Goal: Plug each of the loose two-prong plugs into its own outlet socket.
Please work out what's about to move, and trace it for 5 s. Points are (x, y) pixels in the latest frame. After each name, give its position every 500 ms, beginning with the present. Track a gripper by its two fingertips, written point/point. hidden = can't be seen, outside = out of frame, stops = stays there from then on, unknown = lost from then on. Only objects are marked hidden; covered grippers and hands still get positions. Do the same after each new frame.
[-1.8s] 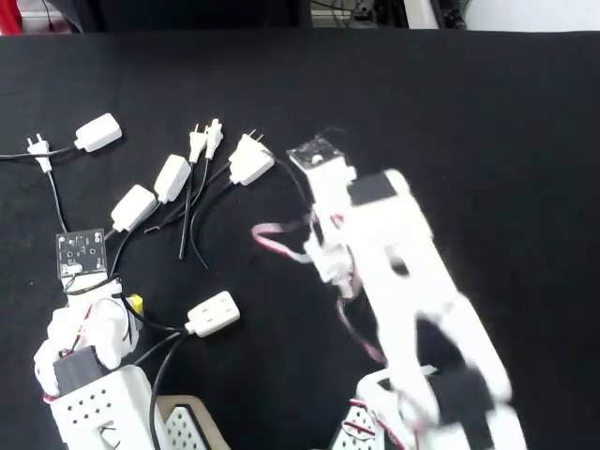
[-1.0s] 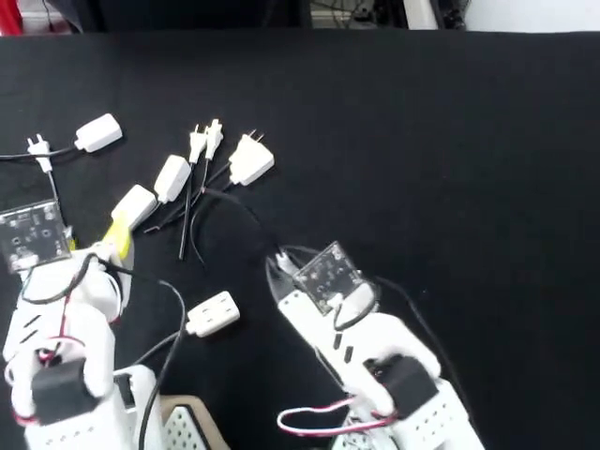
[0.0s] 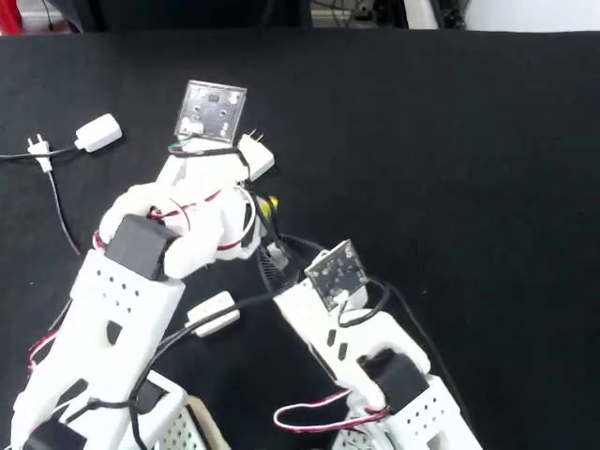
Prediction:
white two-prong plug with black cord: (277, 254) hidden hidden hidden (275, 237) (267, 248) (253, 265) (240, 282) (236, 280) (231, 286) (226, 292)
left gripper: (270, 210)/(242, 216) (276, 223)/(252, 223) (281, 235)/(261, 230) (284, 242)/(268, 235) (272, 225)/(262, 226) (229, 224)/(222, 229) (166, 235)/(159, 238) (103, 247)/(97, 247) (96, 268)/(88, 269) (100, 279)/(92, 280) (105, 290)/(97, 291)
right gripper: (259, 244)/(275, 234) (262, 242)/(278, 232) (265, 240)/(281, 229) (267, 238)/(282, 226) (263, 235)/(272, 219) (251, 244)/(259, 228) (236, 260)/(245, 247) (220, 276)/(231, 266) (217, 273)/(228, 265) (213, 282)/(227, 273) (210, 292)/(227, 281)

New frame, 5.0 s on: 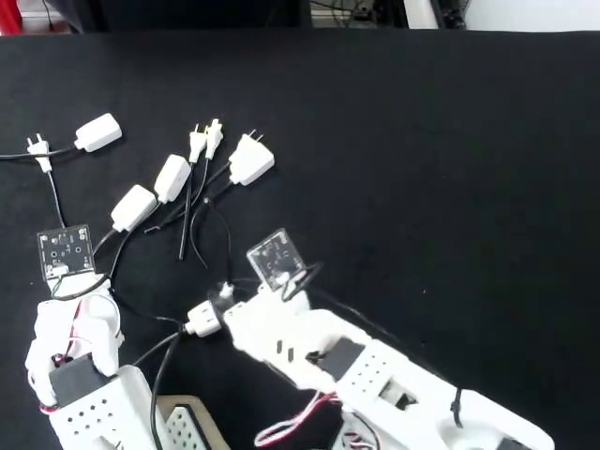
white two-prong plug with black cord: (226, 292) (230, 280) (228, 280) (231, 281) (235, 282) (247, 277) (231, 289) (217, 307) hidden hidden hidden
white outlet socket with black cord: (213, 314) (213, 314) (213, 314) (213, 314) (214, 314) (220, 307) (211, 323) (206, 340) (211, 339) (213, 337) (218, 352)
right gripper: (210, 292)/(227, 281) (213, 277)/(231, 269) (211, 276)/(229, 268) (214, 279)/(233, 271) (217, 280)/(236, 273) (229, 275)/(248, 268) (214, 289)/(233, 280) (201, 309)/(219, 298) (206, 312)/(222, 300) (208, 311)/(224, 299) (212, 327)/(228, 313)

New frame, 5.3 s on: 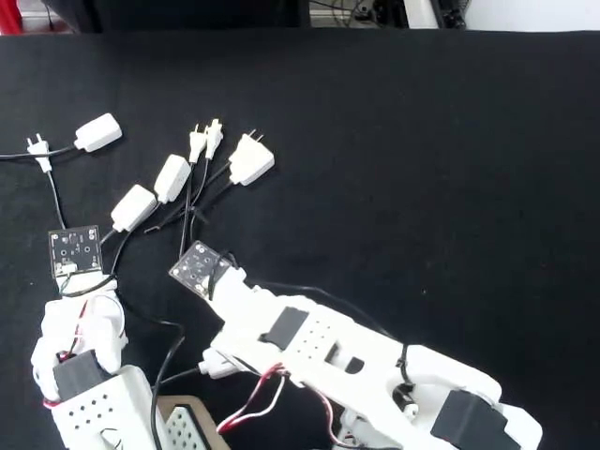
white outlet socket with black cord: (226, 360) (225, 360) (223, 352) (222, 345) (220, 338) hidden hidden hidden hidden hidden hidden
left gripper: (113, 296)/(105, 297) (113, 296)/(105, 297) (130, 298)/(116, 293) (146, 300)/(128, 289) (168, 310)/(147, 291) (212, 348)/(197, 319) (214, 344)/(202, 314) (207, 328)/(195, 302) (201, 316)/(189, 292) (197, 310)/(184, 287) (197, 309)/(181, 281)
right gripper: (222, 328)/(238, 313) (217, 324)/(247, 304) (270, 304)/(302, 289) (324, 284)/(356, 274) (371, 267)/(402, 261) (387, 263)/(414, 261) (390, 262)/(416, 261) (390, 262)/(416, 261) (388, 263)/(414, 261) (383, 264)/(410, 262) (379, 265)/(406, 262)

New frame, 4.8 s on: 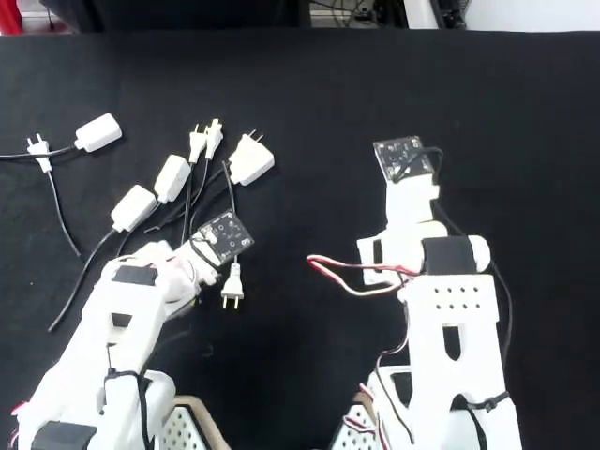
white two-prong plug with black cord: (232, 285) (232, 285) (232, 285) hidden (232, 285) (231, 286) (251, 287) (287, 290) (345, 271) (342, 276) (343, 278)
left gripper: (194, 306)/(182, 283) (184, 307)/(164, 280) (148, 295)/(122, 279) (130, 302)/(113, 300) (129, 304)/(118, 304) (129, 304)/(119, 304) (130, 305)/(120, 305) (132, 307)/(122, 307) stops
right gripper: (381, 265)/(407, 262) (370, 267)/(396, 263) (347, 272)/(375, 265) (253, 290)/(282, 276) (223, 295)/(253, 280) (221, 294)/(246, 282) (241, 291)/(260, 282) (276, 290)/(292, 279) (335, 275)/(354, 263) (362, 271)/(393, 260) (336, 284)/(361, 269)

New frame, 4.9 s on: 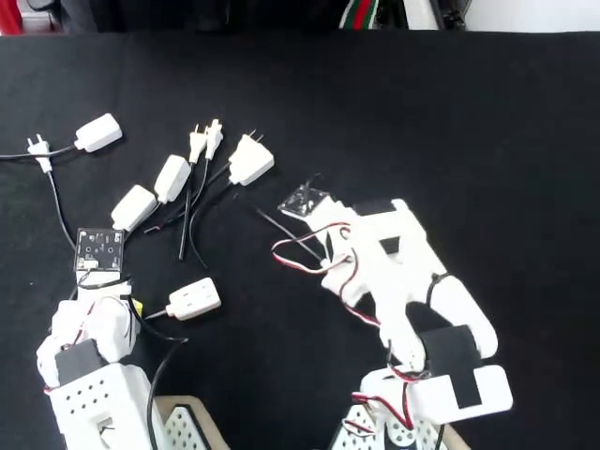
white two-prong plug with black cord: (342, 276) (349, 289) (347, 283) (346, 283) hidden (342, 319) (343, 321) (343, 321) (340, 327) (337, 324) (336, 294)
right gripper: (336, 284)/(362, 268) (338, 285)/(357, 273) (338, 284)/(357, 272) (332, 291)/(354, 277) (326, 304)/(350, 289) (336, 306)/(361, 291) (343, 310)/(368, 294) (336, 327)/(358, 311) (331, 331)/(350, 318) (328, 325)/(344, 314) (326, 292)/(342, 282)

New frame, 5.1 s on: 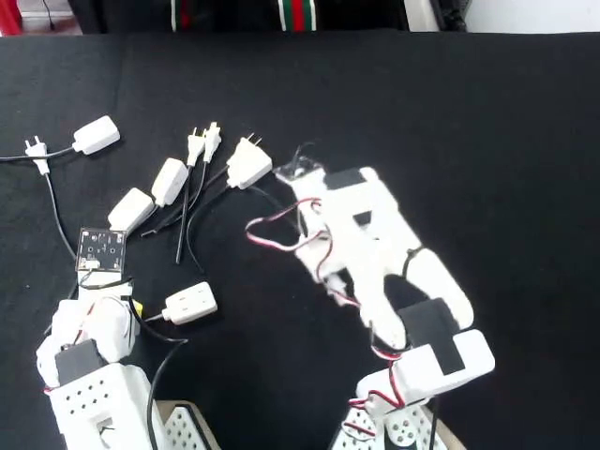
white two-prong plug with black cord: (336, 288) (371, 266) (368, 262) (368, 263) (364, 268) (361, 272) (359, 274) (361, 271) (361, 268) (349, 271) (328, 282)
right gripper: (326, 286)/(342, 276) (361, 259)/(379, 252) (351, 249)/(381, 247) (344, 254)/(379, 253) (337, 260)/(374, 258) (341, 264)/(372, 260) (344, 267)/(371, 262) (340, 265)/(371, 260) (339, 260)/(369, 256) (336, 264)/(356, 259) (318, 281)/(335, 272)

